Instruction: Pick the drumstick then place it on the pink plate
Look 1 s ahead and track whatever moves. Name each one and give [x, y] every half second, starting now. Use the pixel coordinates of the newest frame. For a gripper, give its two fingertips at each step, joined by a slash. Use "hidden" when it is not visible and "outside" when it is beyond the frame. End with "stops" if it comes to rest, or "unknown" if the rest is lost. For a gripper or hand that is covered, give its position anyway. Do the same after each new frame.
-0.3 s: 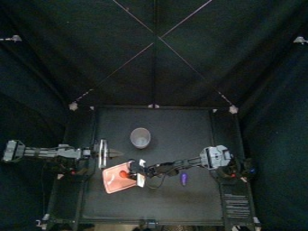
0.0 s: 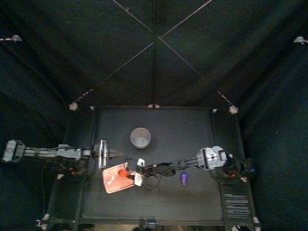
right gripper: [127, 177]/[128, 174] [129, 177]/[128, 170] [144, 171]/[145, 163]

